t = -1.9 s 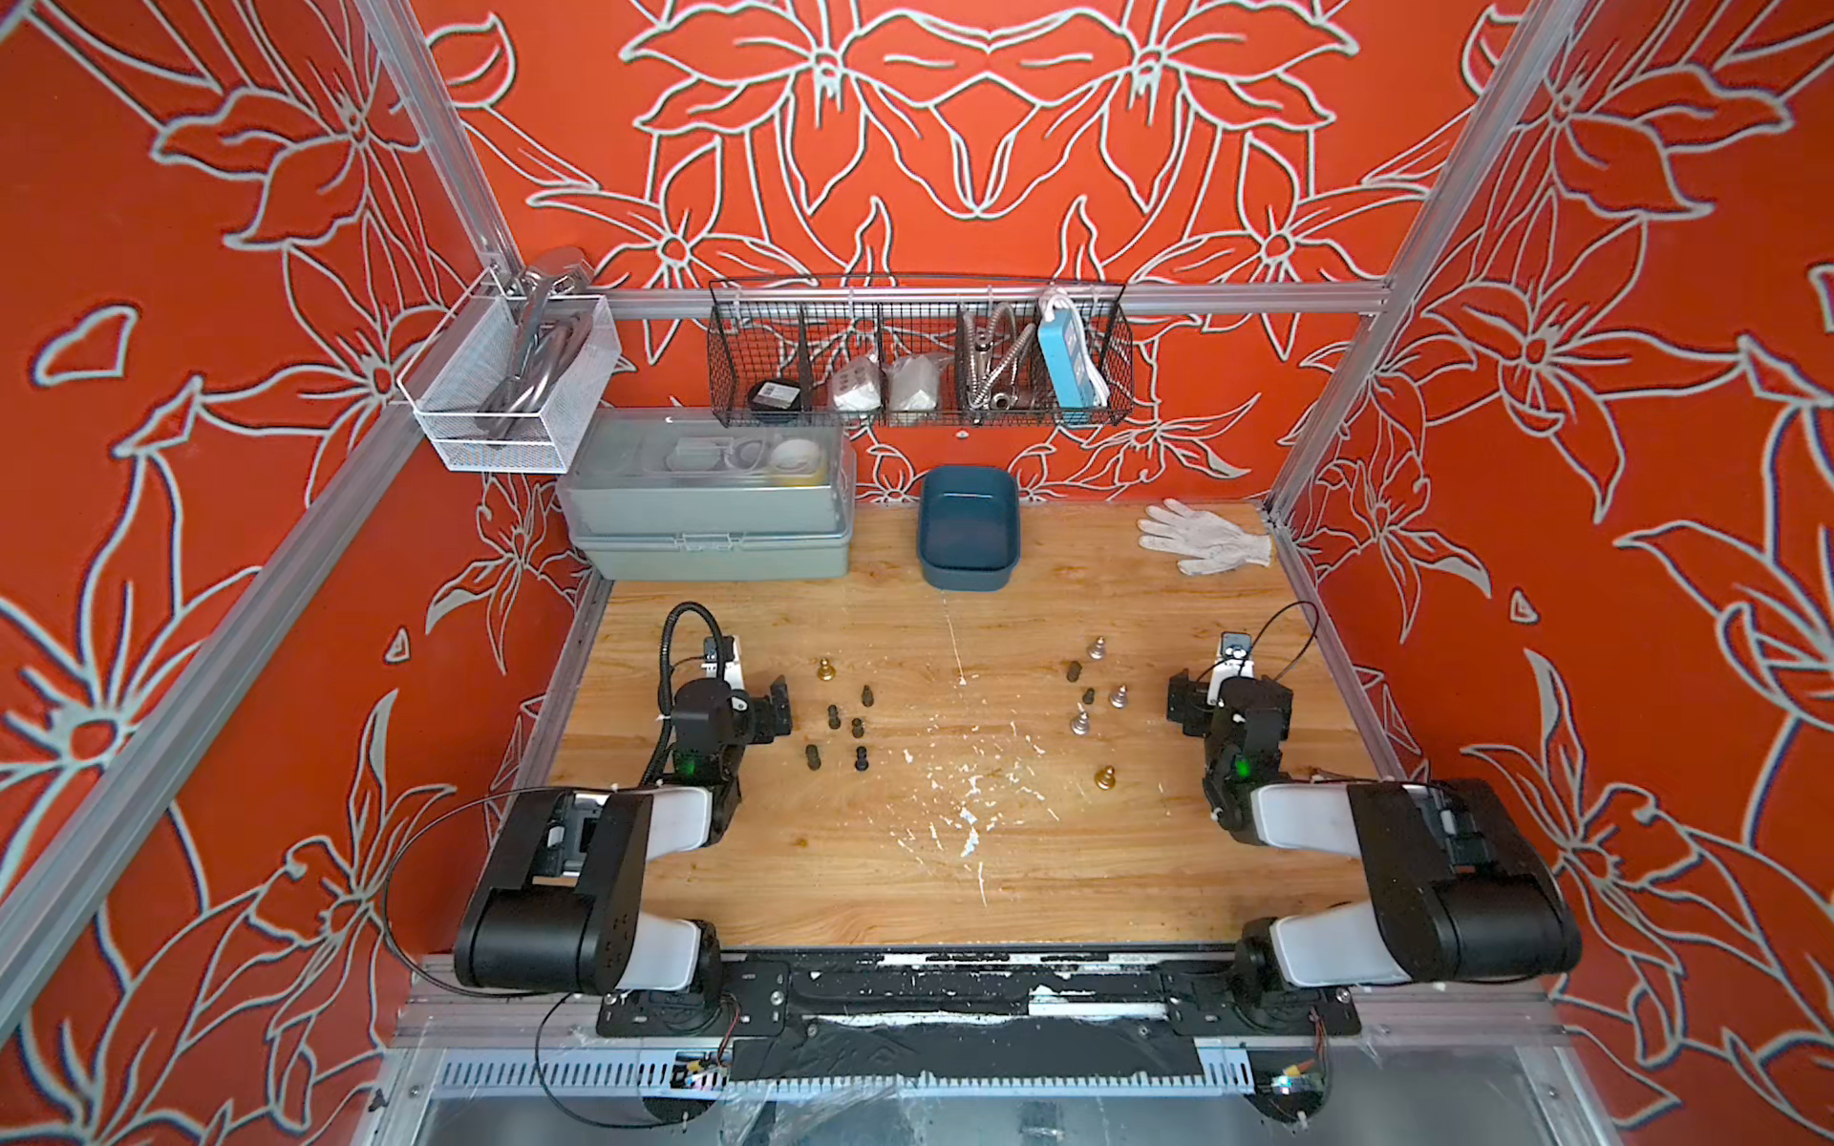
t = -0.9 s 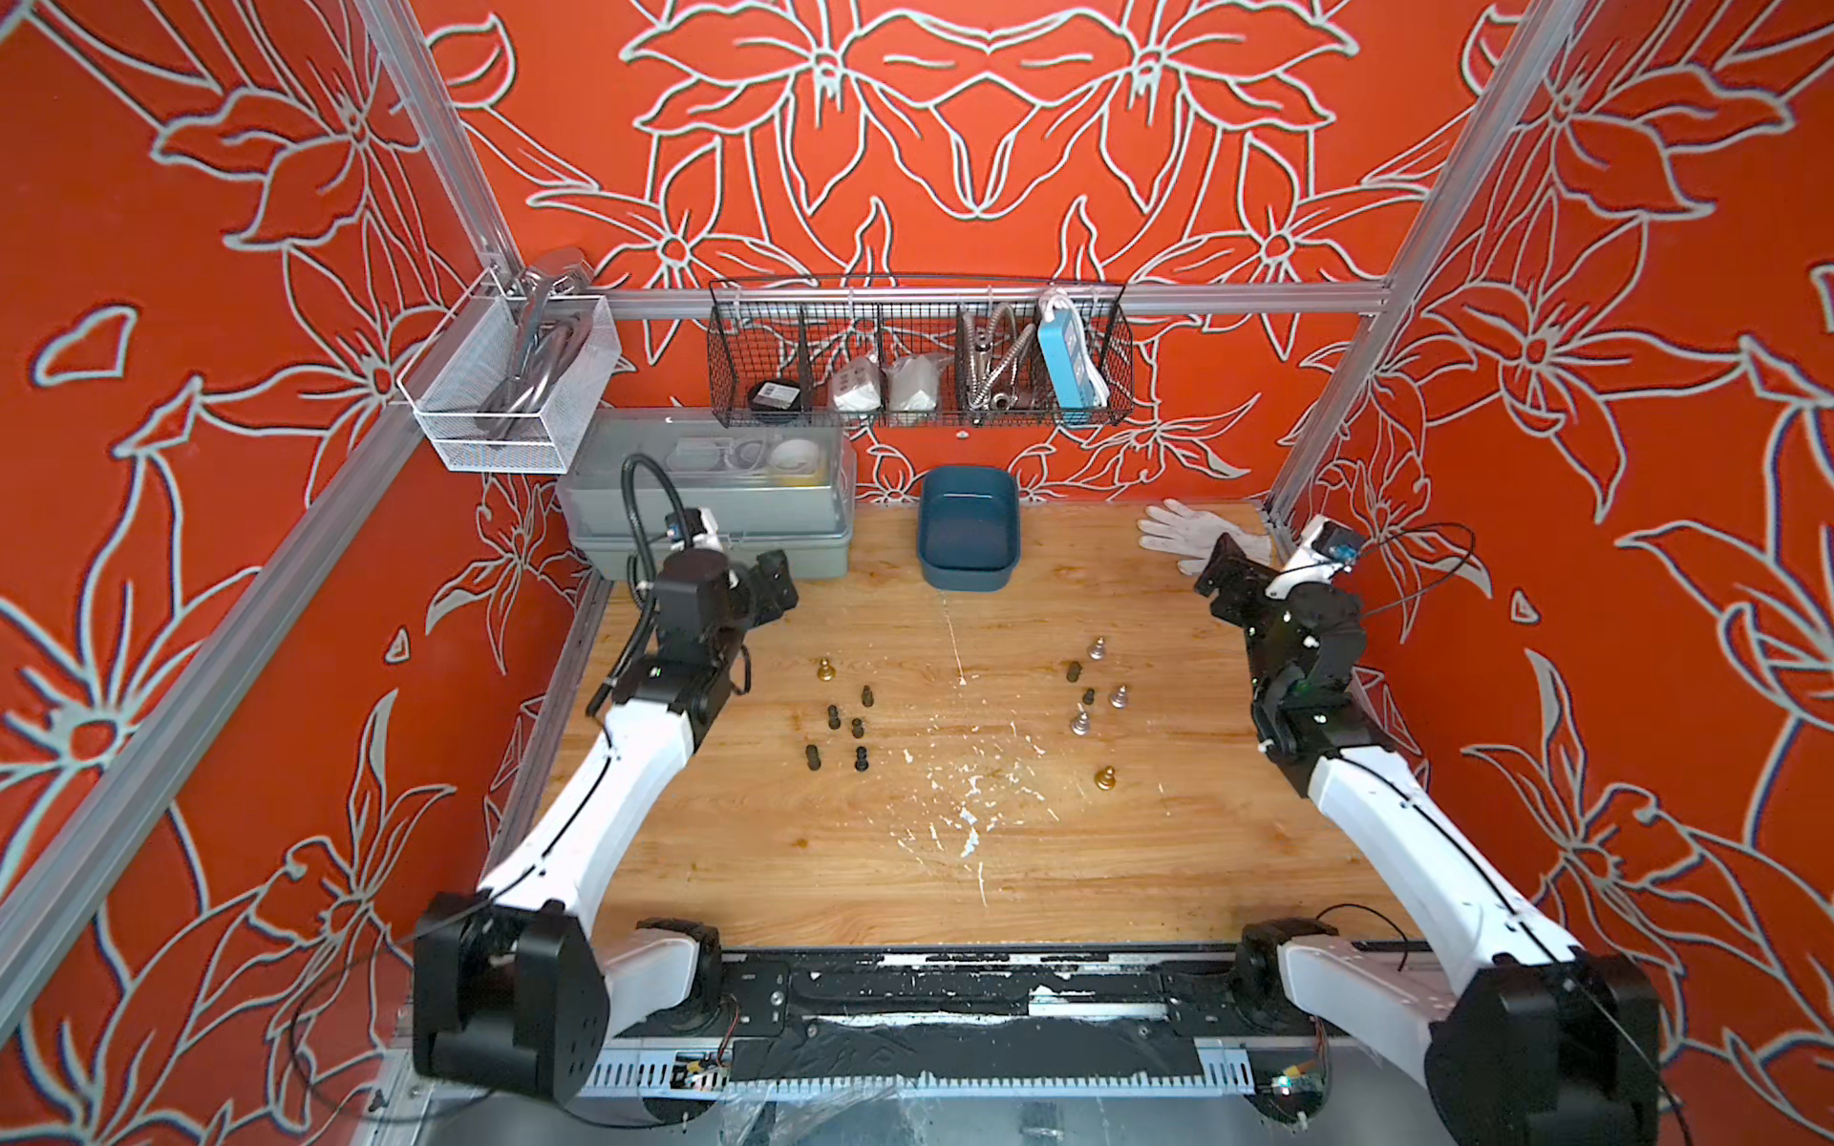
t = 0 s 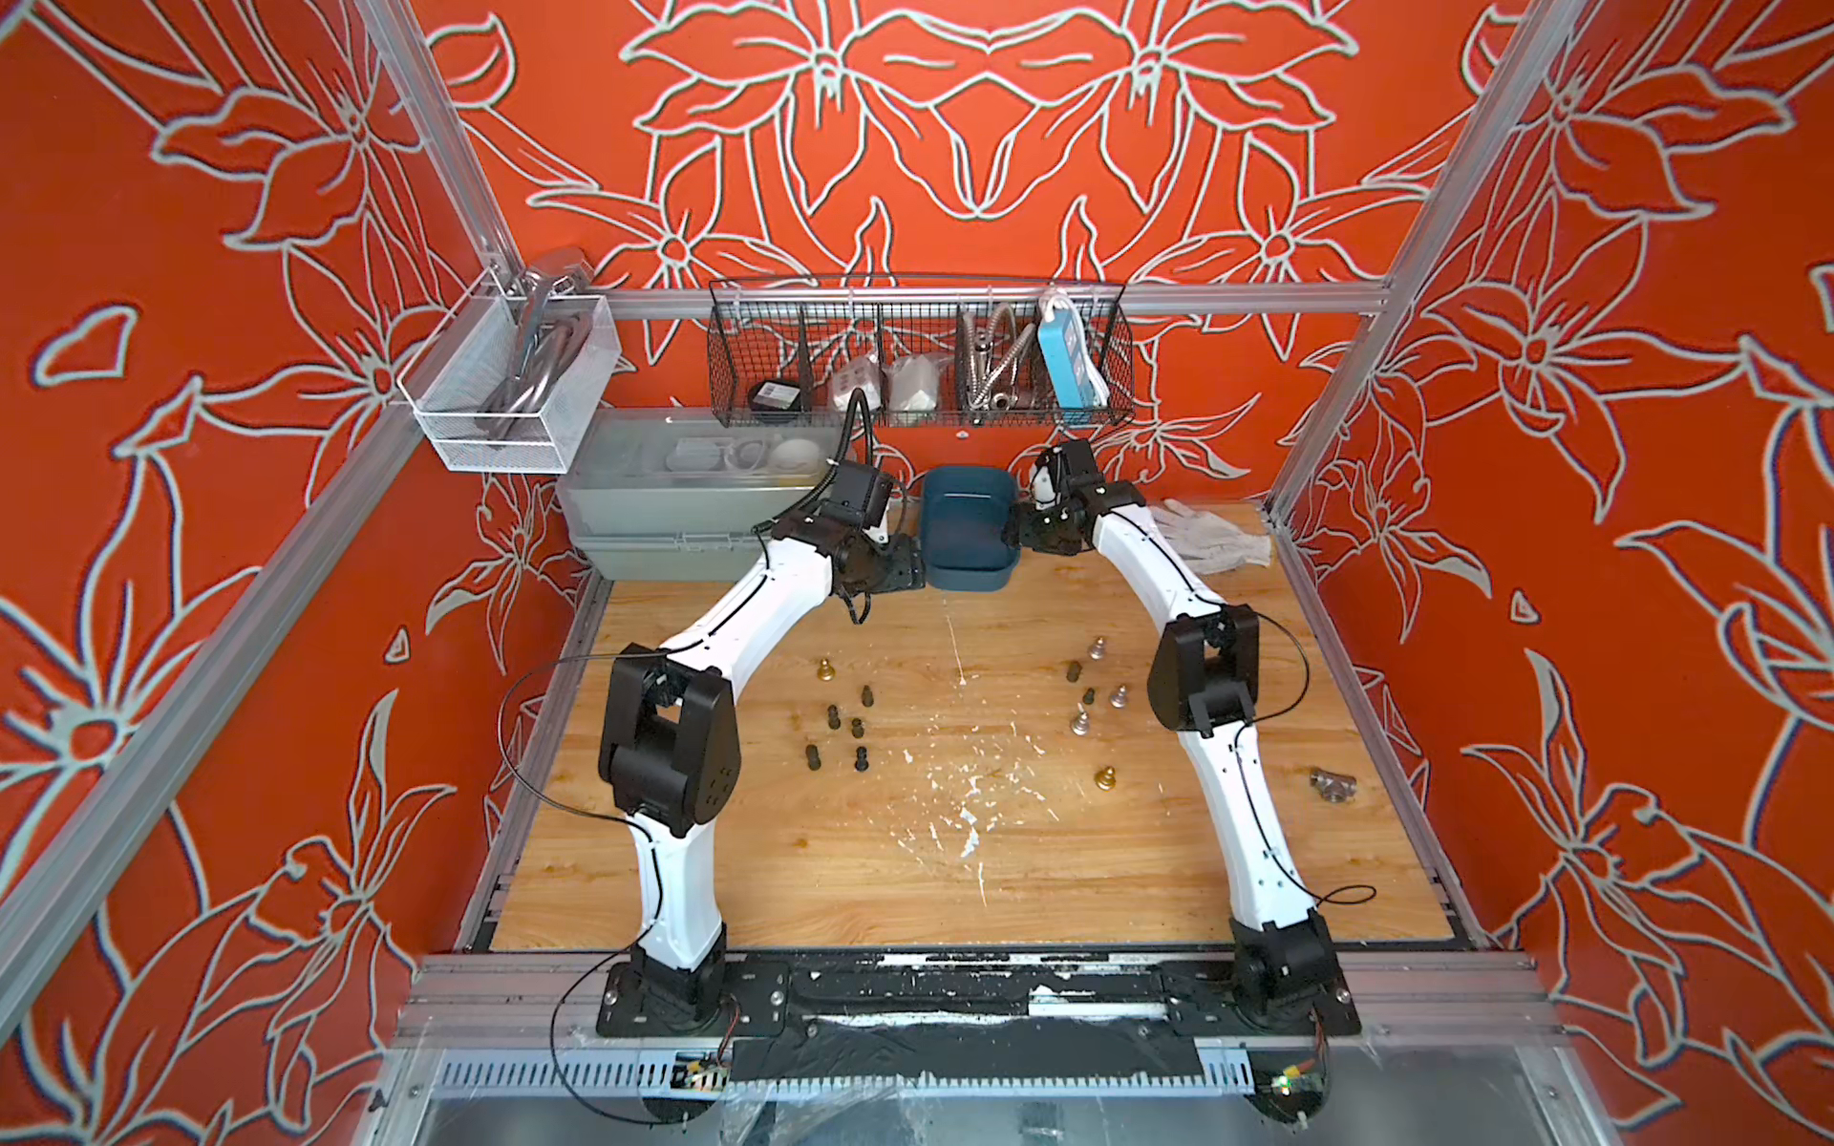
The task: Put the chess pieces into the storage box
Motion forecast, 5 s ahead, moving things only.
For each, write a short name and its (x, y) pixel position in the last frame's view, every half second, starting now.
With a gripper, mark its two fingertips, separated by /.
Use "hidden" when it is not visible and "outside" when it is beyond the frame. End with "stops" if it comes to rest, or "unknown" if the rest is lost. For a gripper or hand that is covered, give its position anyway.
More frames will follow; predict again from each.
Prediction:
teal storage box: (969, 527) (967, 533) (968, 605) (972, 670) (971, 694) stops
robot's left gripper: (877, 577)/(923, 570) (857, 588)/(905, 579) (798, 676)/(848, 664) (765, 737)/(818, 731) (763, 737)/(816, 730) (764, 738)/(817, 732) (782, 702)/(829, 693) (839, 657)/(873, 652) (857, 680)/(881, 678) stops
robot's right gripper: (1004, 534)/(1038, 539) (1010, 547)/(1014, 547) (1017, 623)/(1021, 624) (1034, 715)/(1039, 716) (1021, 723)/(1025, 724) (1014, 721)/(1033, 724) (1012, 691)/(1055, 691) (1028, 713)/(1069, 696) stops

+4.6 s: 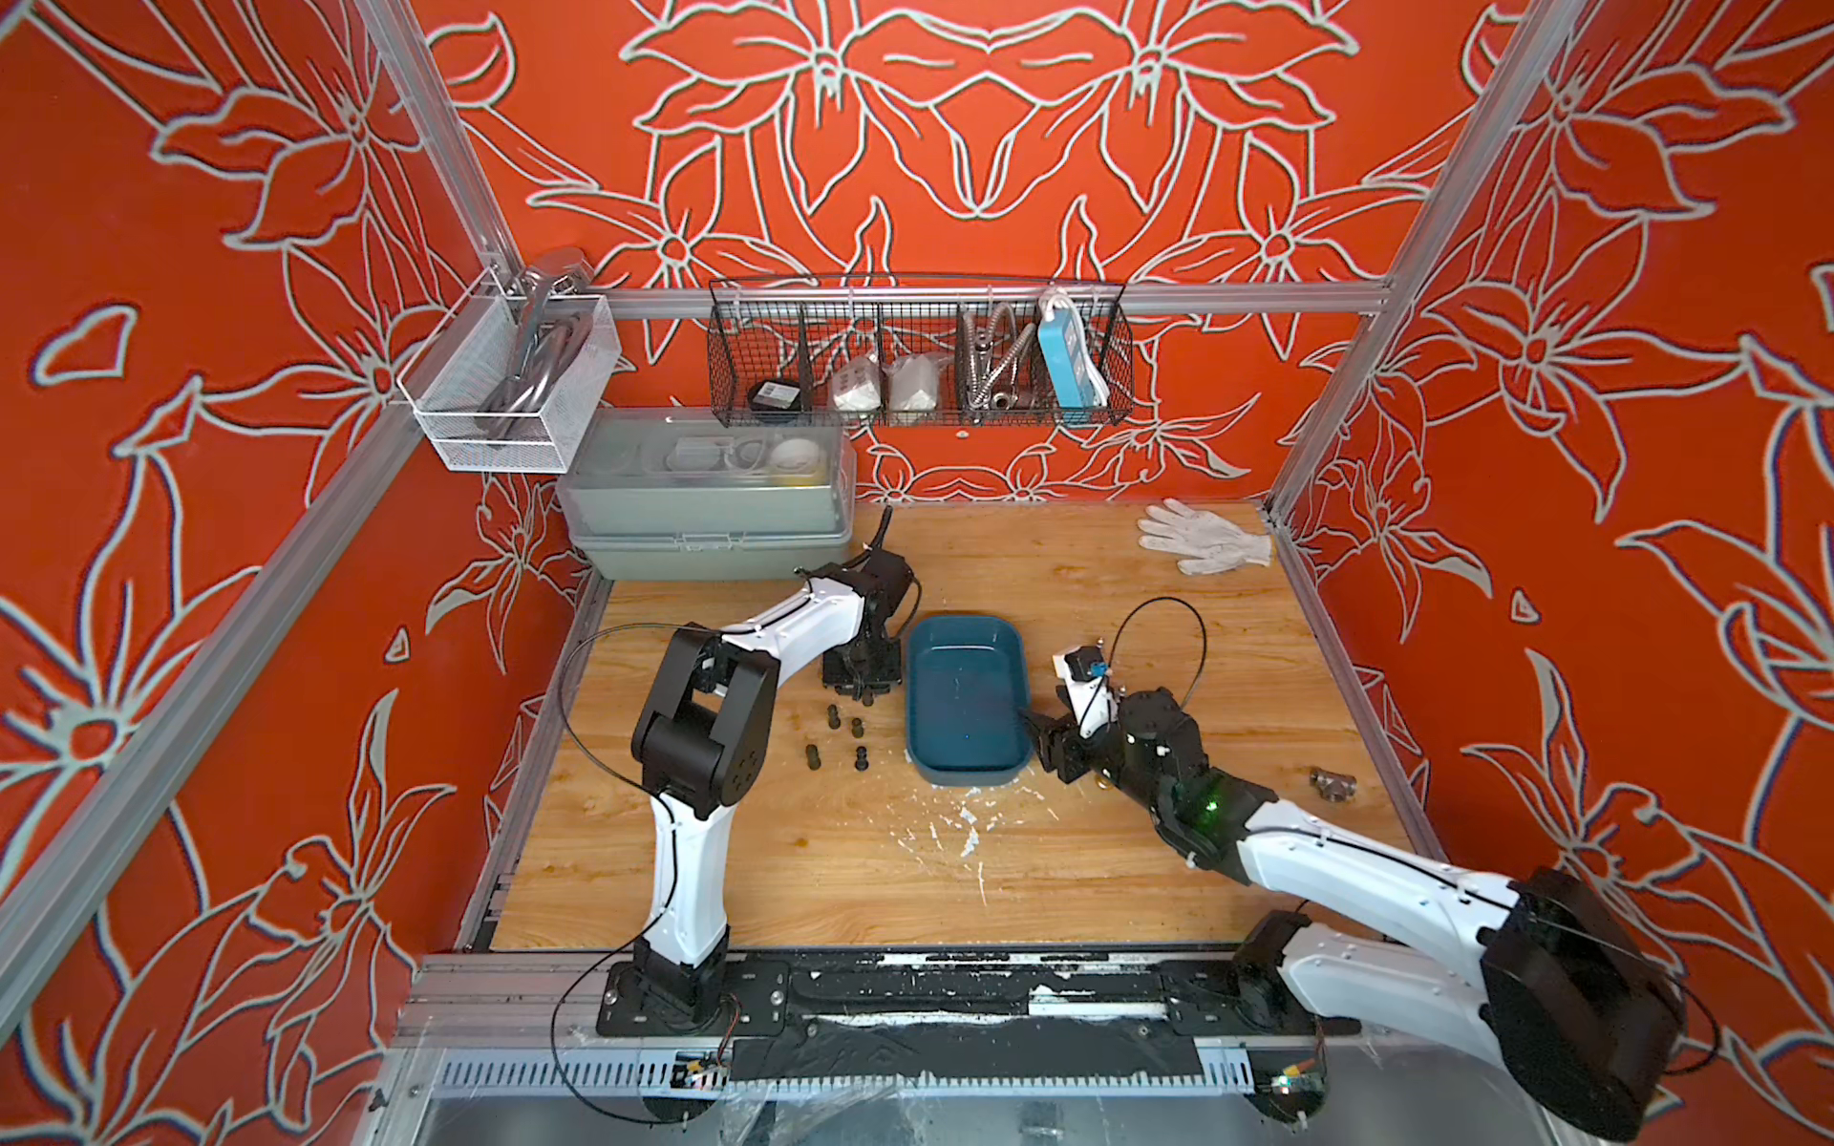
black chess piece: (865, 696) (865, 696) (865, 696) (871, 687) (880, 672) (895, 666) (913, 664) (931, 662) stops
robot's left gripper: (860, 693)/(876, 692) (860, 691)/(874, 691) (860, 696)/(874, 695) (862, 697)/(870, 697) (866, 674)/(873, 674) (934, 621)/(942, 622) (941, 660)/(948, 662) (936, 651)/(943, 653) (935, 659)/(942, 660) (927, 656)/(950, 659) (928, 627)/(958, 630)

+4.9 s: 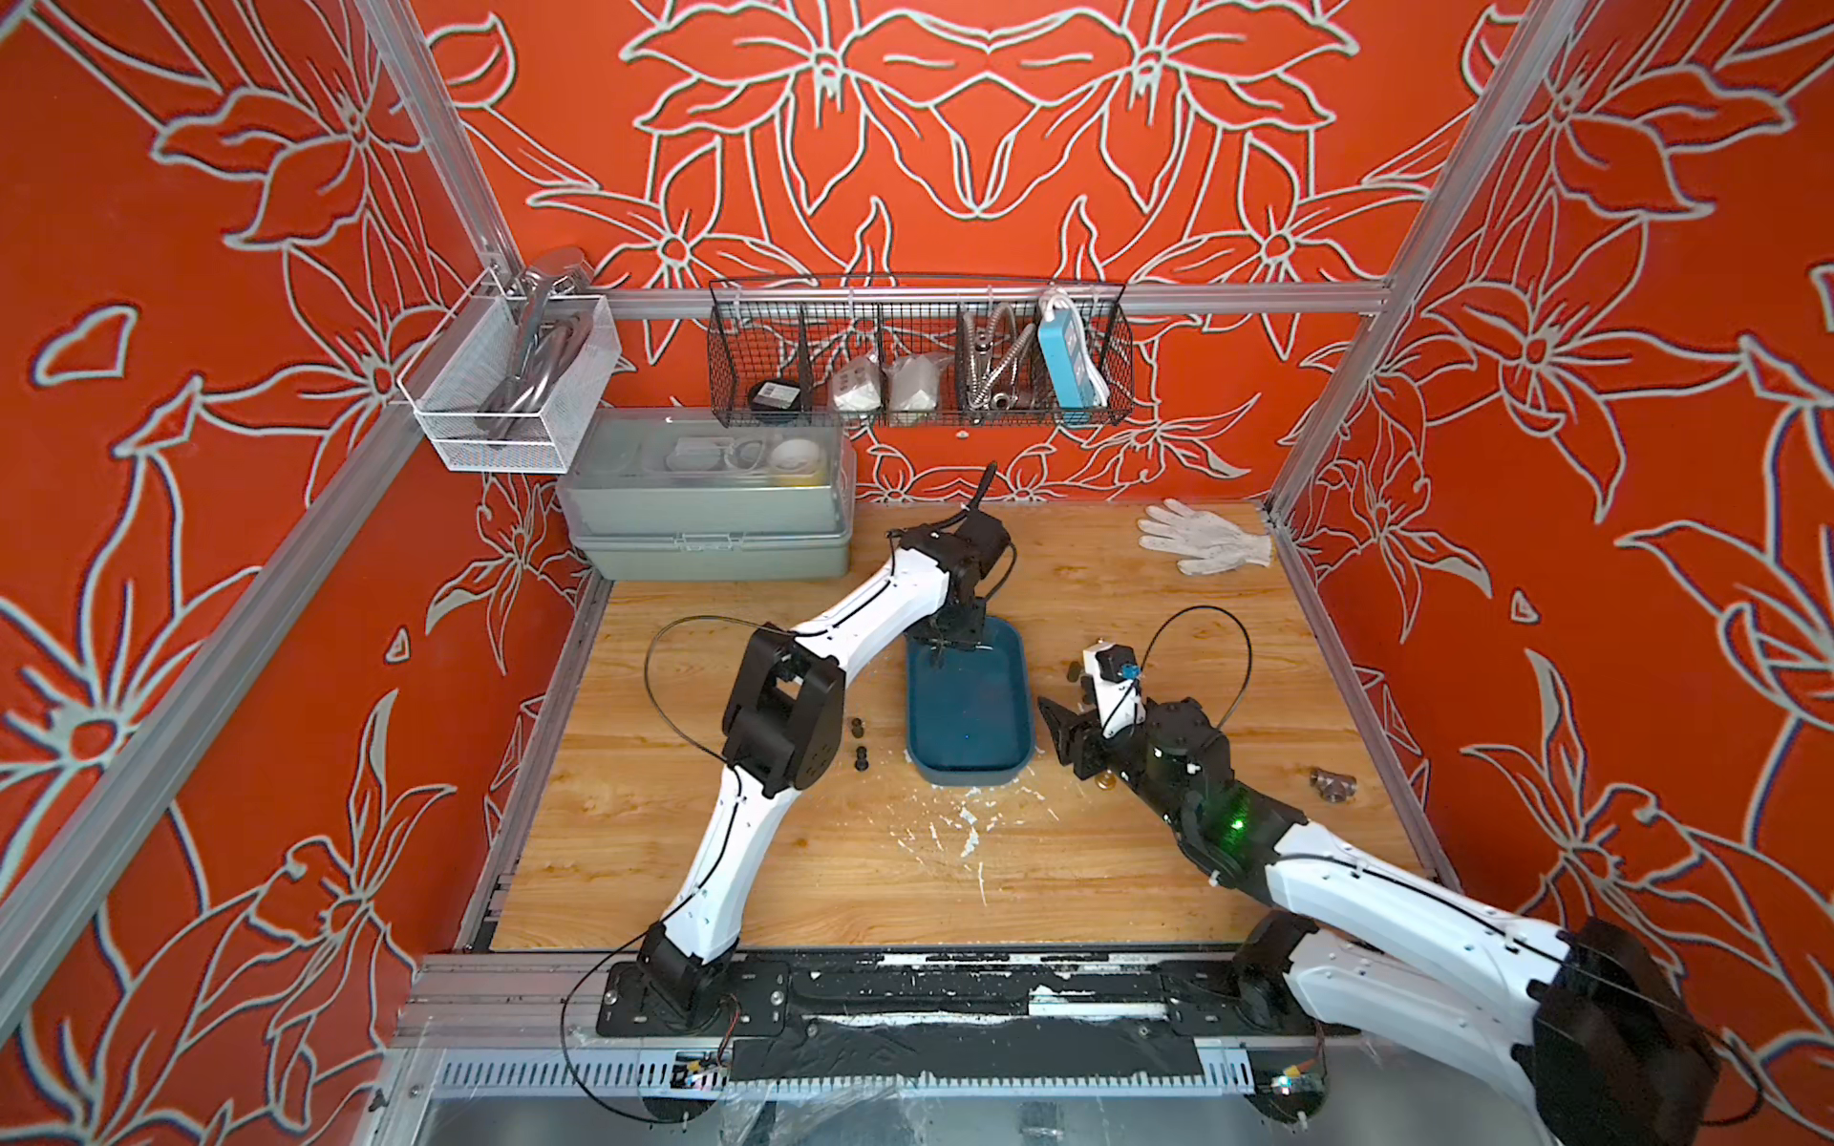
black chess piece: (857, 728) (857, 728) (857, 728) (857, 728) (857, 728) (857, 728) (857, 728) (857, 728) (852, 712) (896, 666) (939, 647)
robot's left gripper: (931, 638)/(959, 642) (873, 673)/(903, 673) (847, 714)/(871, 711) (847, 719)/(870, 717) (849, 720)/(867, 719) (850, 720)/(865, 719) (851, 720)/(863, 719) (853, 720)/(862, 719) (850, 718)/(859, 717) (904, 631)/(913, 631) (957, 640)/(966, 641)
robot's right gripper: (1039, 700)/(1080, 682) (1004, 724)/(1041, 695) (974, 762)/(1007, 721) (969, 762)/(1007, 714) (967, 757)/(1009, 704) (970, 752)/(1013, 700) (971, 750)/(1015, 699) (972, 750)/(1016, 699) (973, 748)/(1018, 698) (989, 739)/(1040, 693) (1038, 720)/(1099, 685)

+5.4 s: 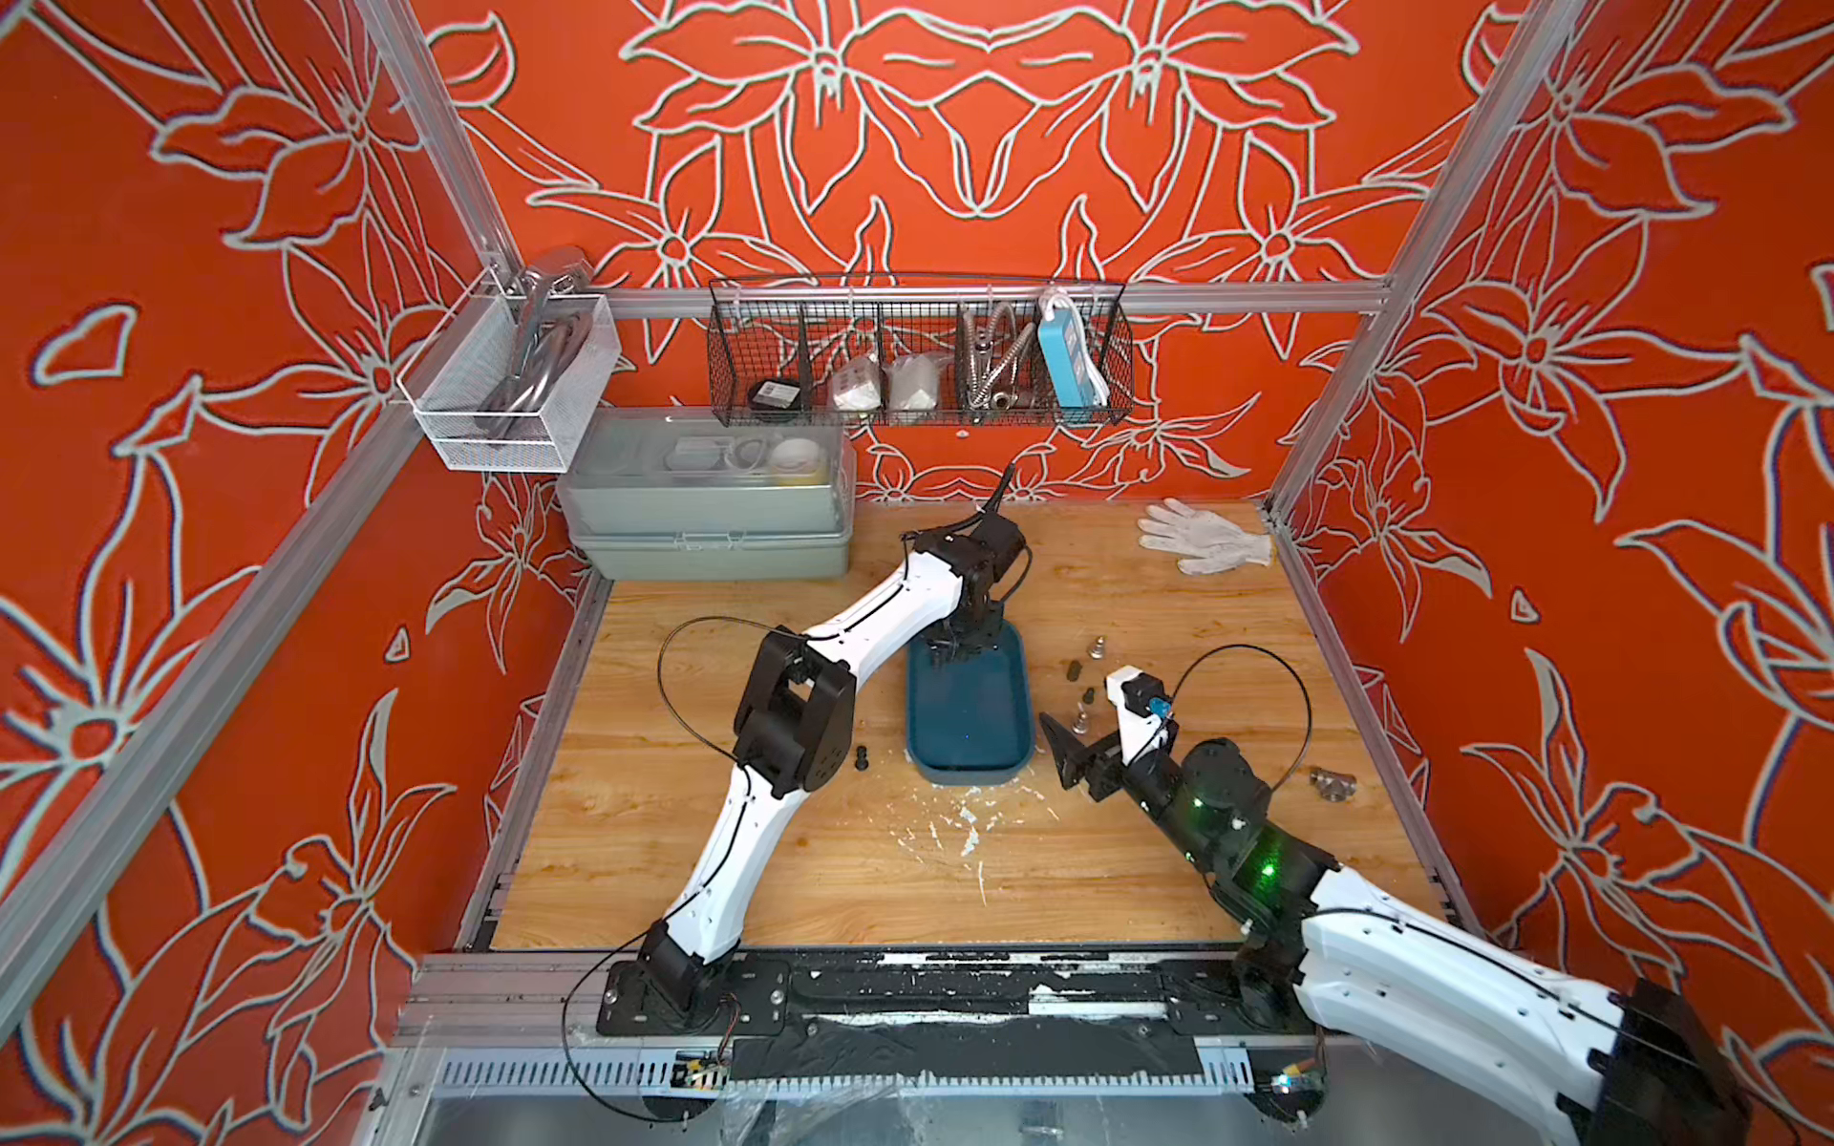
robot's left gripper: (961, 645)/(970, 646) (962, 651)/(971, 653) (961, 656)/(969, 658) (962, 652)/(971, 654) (955, 651)/(974, 654) (953, 633)/(983, 638) (944, 651)/(983, 660) (915, 750)/(950, 764) stops
robot's right gripper: (1041, 717)/(1103, 683) (1042, 716)/(1104, 683) (1042, 717)/(1104, 683) (1042, 717)/(1104, 683) (1042, 717)/(1104, 683) (1060, 698)/(1126, 677) (1078, 617)/(1131, 621) (1076, 652)/(1119, 655) (1068, 647)/(1103, 652) (1061, 659)/(1085, 662) (1066, 660)/(1078, 661)

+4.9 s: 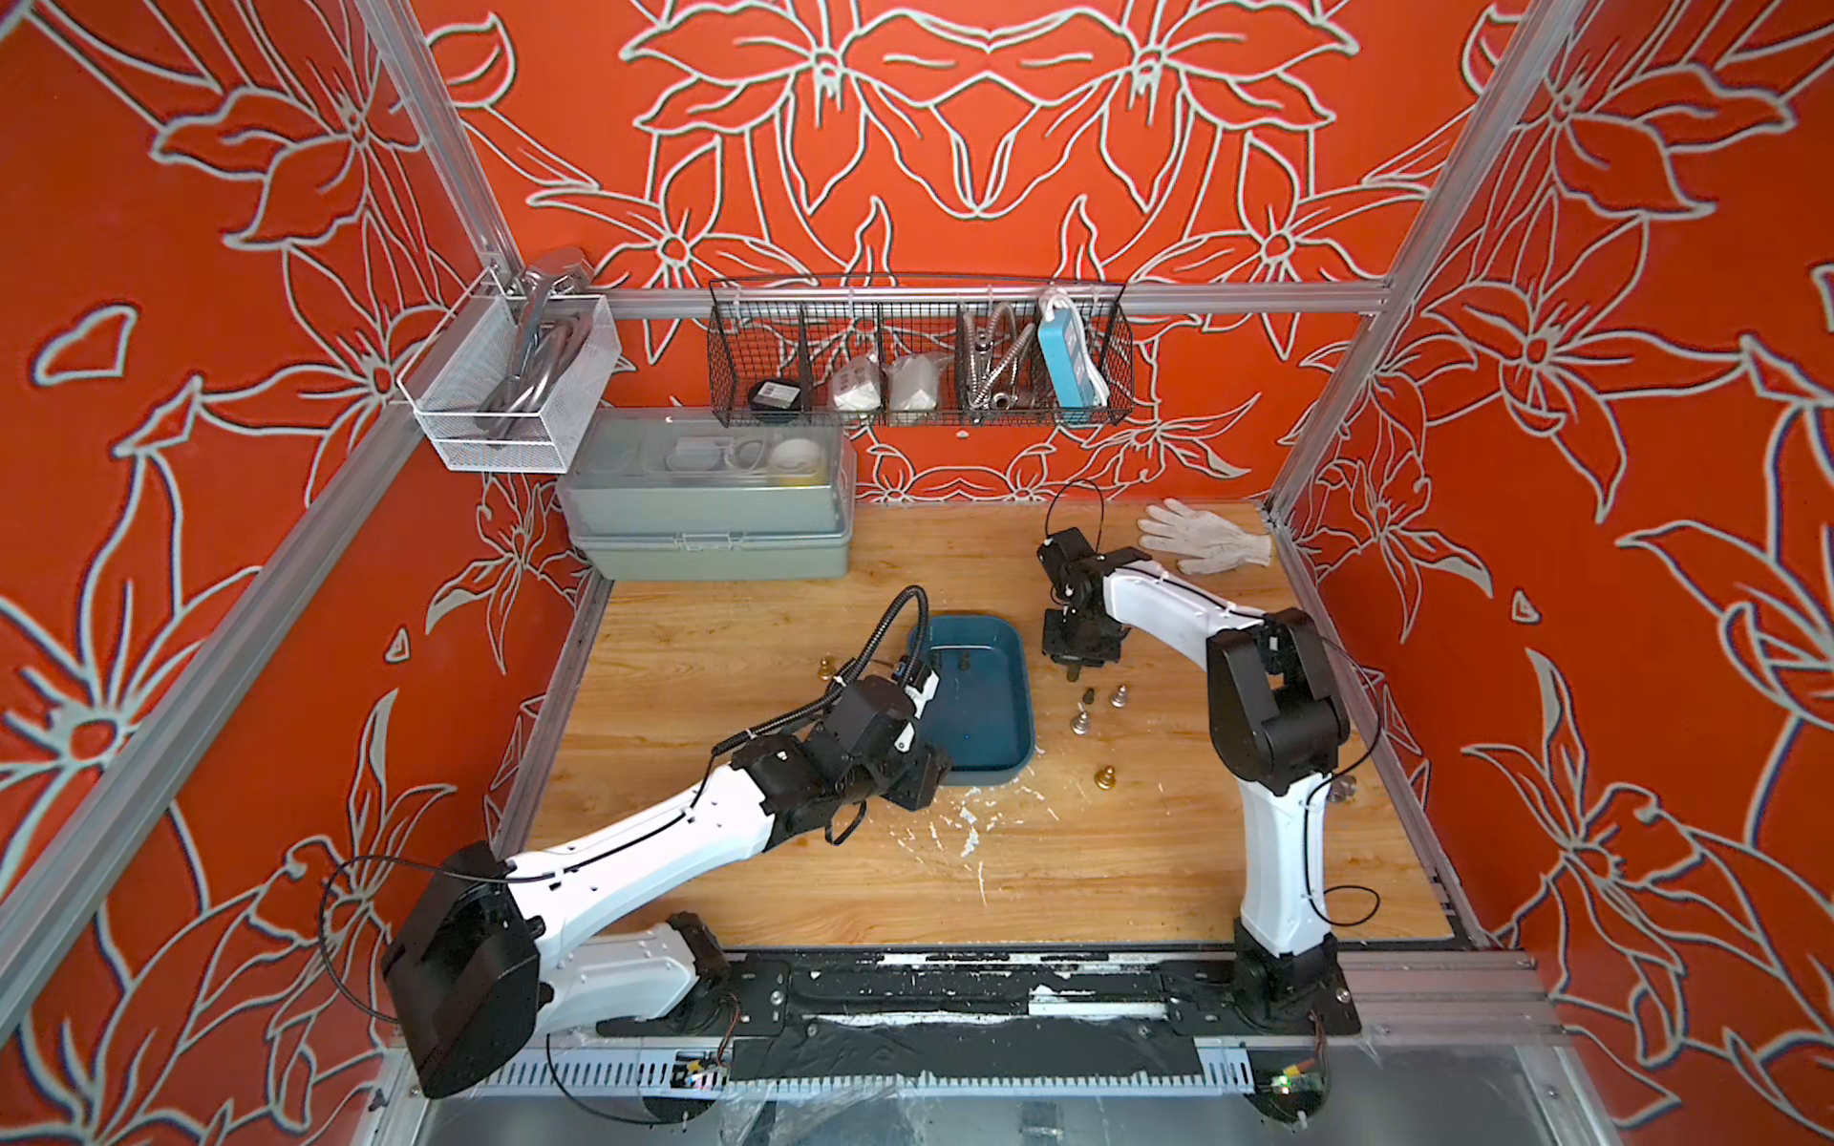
black chess piece: (1072, 670) (1072, 670) (1072, 670) (1072, 673) (1072, 676) (1072, 665) (1020, 652) (980, 650) stops
robot's left gripper: (913, 749)/(948, 764) (912, 750)/(947, 765) (911, 753)/(946, 768) (911, 753)/(947, 768) (911, 754)/(947, 769) (913, 745)/(950, 760) (876, 719)/(913, 723) (860, 729)/(898, 730) (856, 737)/(894, 738) stops
robot's right gripper: (1065, 660)/(1079, 661) (1060, 660)/(1082, 662) (1059, 662)/(1080, 665) (1064, 670)/(1079, 672) (1065, 671)/(1077, 672) (1064, 661)/(1077, 661) (1008, 634)/(1021, 633) (981, 655)/(992, 653) stops

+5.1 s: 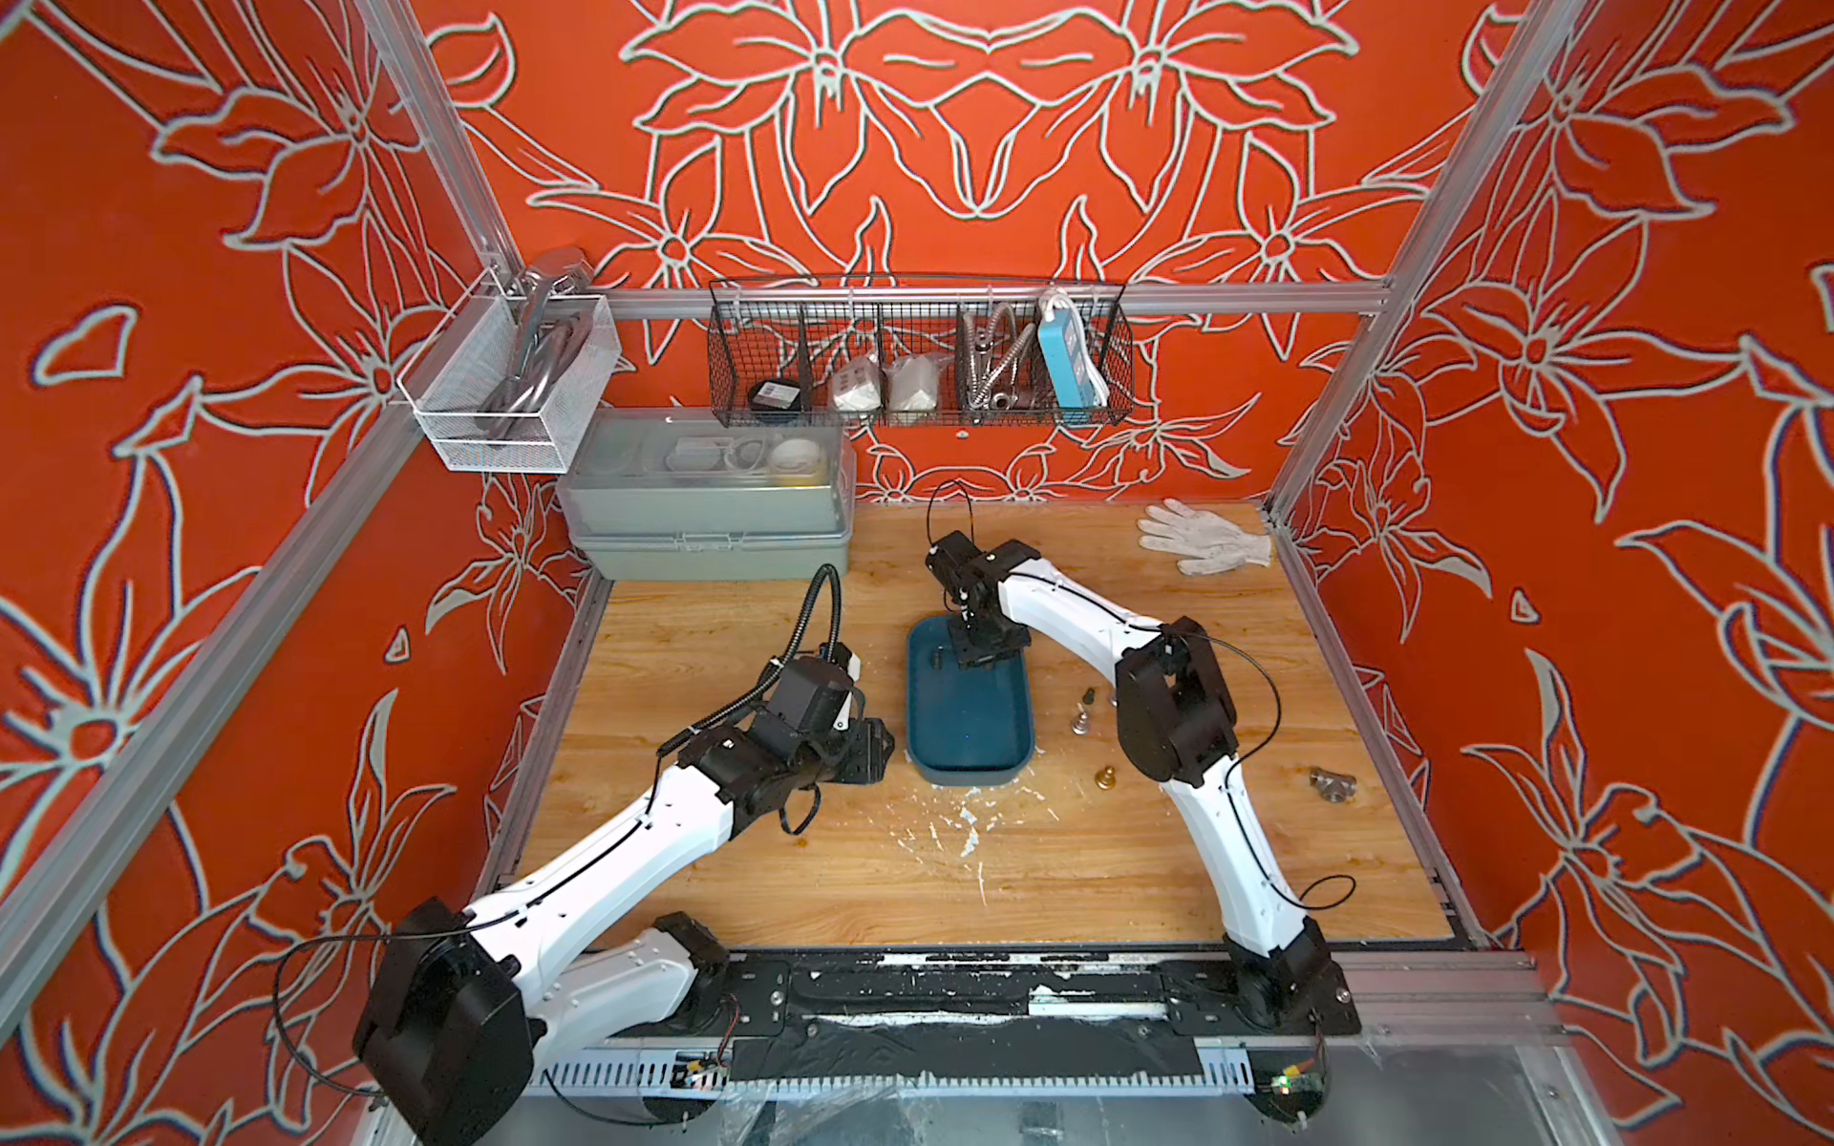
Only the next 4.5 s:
robot's left gripper: (852, 743)/(890, 743) (852, 743)/(890, 743) (846, 722)/(887, 721) (795, 630)/(836, 617) (808, 682)/(844, 675) (816, 703)/(845, 700) stops
robot's right gripper: (982, 659)/(993, 656) (977, 658)/(995, 653) (971, 642)/(1000, 634) (1004, 664)/(1042, 651) (990, 723)/(1021, 696) (973, 738)/(1003, 700) (962, 752)/(993, 707) stops

